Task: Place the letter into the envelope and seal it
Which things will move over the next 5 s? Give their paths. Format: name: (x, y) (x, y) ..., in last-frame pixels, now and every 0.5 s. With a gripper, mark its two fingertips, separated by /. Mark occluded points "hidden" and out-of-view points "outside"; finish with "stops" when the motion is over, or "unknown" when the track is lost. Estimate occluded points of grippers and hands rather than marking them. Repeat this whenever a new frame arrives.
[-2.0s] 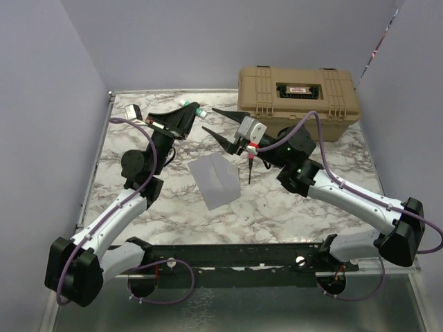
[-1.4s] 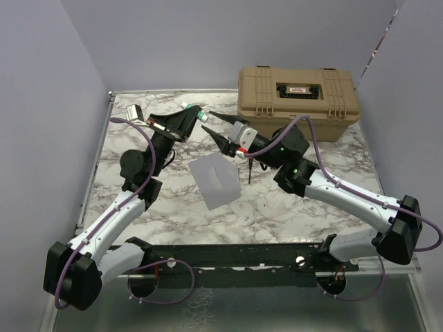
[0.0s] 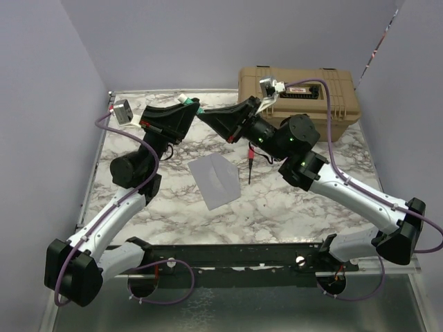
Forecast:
green and white glue stick: (192, 105) (189, 103) (186, 100) (185, 100) (184, 98) (181, 96) (170, 104) (177, 95) (183, 95) (184, 98) (185, 102)
robot's left gripper: (197, 100)/(197, 101) (198, 101)/(198, 103) (186, 93)/(186, 94) (189, 92)/(189, 92) (189, 91)/(188, 91) (186, 88)/(185, 88) (172, 95)/(172, 96) (181, 87)/(180, 87) (188, 88)/(187, 87) (188, 88)/(188, 87) (185, 91)/(185, 92)
robot's right gripper: (204, 110)/(204, 110) (229, 85)/(230, 84) (206, 120)/(218, 97) (188, 118)/(196, 103) (191, 106)/(193, 102) (191, 100)/(193, 96) (229, 68)/(232, 66) (198, 117)/(208, 93) (189, 108)/(193, 98) (191, 99)/(191, 99) (192, 104)/(193, 104)

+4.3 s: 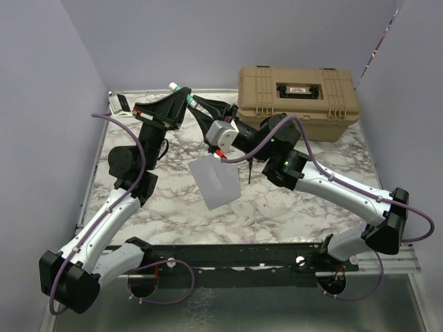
green and white glue stick: (184, 95) (185, 100) (187, 106) (185, 101) (184, 96) (187, 96) (187, 96) (189, 96) (193, 102) (195, 108) (185, 101)
robot's left gripper: (189, 88)/(188, 88) (185, 88)/(184, 88) (191, 99)/(192, 101) (185, 95)/(184, 96) (190, 88)/(189, 87) (192, 89)/(191, 88) (191, 88)/(191, 87) (192, 88)/(192, 87) (196, 94)/(196, 95) (193, 100)/(193, 102) (189, 94)/(188, 95)
robot's right gripper: (189, 103)/(192, 97) (191, 99)/(192, 99) (197, 114)/(197, 114) (214, 133)/(225, 99) (187, 121)/(198, 100) (186, 110)/(195, 95) (190, 106)/(197, 97) (194, 104)/(197, 100) (203, 109)/(206, 106) (245, 96)/(245, 96) (224, 103)/(242, 82)

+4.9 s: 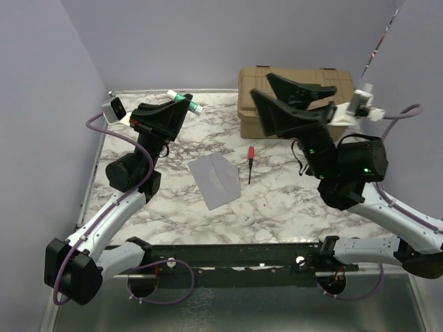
green and white glue stick: (185, 102) (187, 100) (186, 99) (184, 97) (179, 99) (174, 106) (176, 103) (179, 101) (180, 101) (181, 100) (181, 97)
robot's left gripper: (188, 95)/(188, 97) (190, 94)/(189, 94) (190, 93)/(190, 93) (191, 90)/(190, 90) (181, 95)/(180, 97) (179, 99)/(177, 101) (181, 96)/(180, 97) (183, 94)/(182, 95) stops
robot's right gripper: (251, 90)/(265, 74) (201, 119)/(213, 98) (193, 116)/(200, 103) (196, 107)/(198, 103) (193, 104)/(195, 101) (190, 126)/(203, 98) (189, 113)/(196, 100) (185, 115)/(193, 99) (184, 112)/(191, 99) (182, 108)/(187, 99) (183, 101)/(186, 96)

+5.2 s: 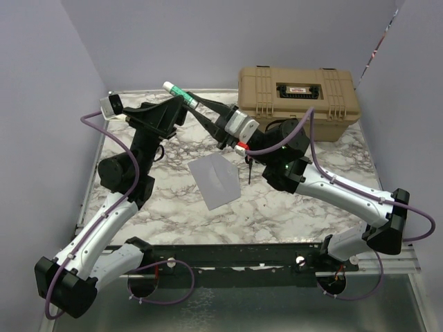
green and white glue stick: (181, 95) (213, 102) (235, 113) (235, 117) (234, 115) (231, 115) (231, 113) (230, 114) (231, 110) stops
robot's left gripper: (189, 91)/(181, 94) (199, 105)/(201, 104) (217, 127)/(221, 118) (223, 126)/(222, 115) (225, 116)/(217, 104) (224, 113)/(220, 105) (225, 112)/(221, 106) (224, 110)/(223, 108) stops
robot's right gripper: (185, 99)/(188, 94) (220, 93)/(224, 89) (237, 118)/(240, 116) (242, 117)/(245, 116) (237, 117)/(239, 114) (235, 117)/(237, 114) (235, 115)/(235, 112) (234, 115)/(235, 111) (227, 123)/(229, 108) (227, 119)/(228, 106) (221, 119)/(222, 108)

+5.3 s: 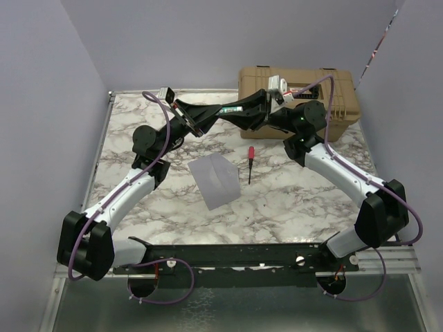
green and white glue stick: (228, 109) (230, 102) (232, 93) hidden hidden hidden hidden hidden hidden hidden hidden
robot's left gripper: (223, 107)/(221, 106) (223, 116)/(214, 103) (217, 125)/(214, 113) (192, 135)/(207, 128) (193, 158)/(196, 156) (204, 165)/(204, 165) (205, 171)/(205, 171) stops
robot's right gripper: (219, 114)/(220, 109) (219, 108)/(220, 104) (224, 93)/(226, 90) (225, 103)/(228, 102) (210, 164)/(213, 162) (212, 172)/(215, 170) (209, 169)/(212, 168) (211, 171)/(214, 170) (212, 173)/(215, 172) (214, 182)/(217, 180) (216, 177)/(219, 176)

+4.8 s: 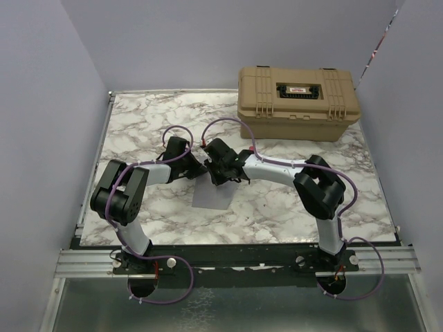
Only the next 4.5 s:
grey paper envelope: (215, 184) (215, 184) (213, 185) (209, 187) (208, 187) stops
robot's right gripper: (215, 181)/(218, 179) (213, 171)/(216, 169) (212, 182)/(215, 180) (207, 189)/(210, 187) (206, 187)/(209, 185) (210, 176)/(213, 175) (207, 183)/(209, 181) (204, 188)/(206, 186) (212, 177)/(214, 176) (207, 182)/(209, 180)

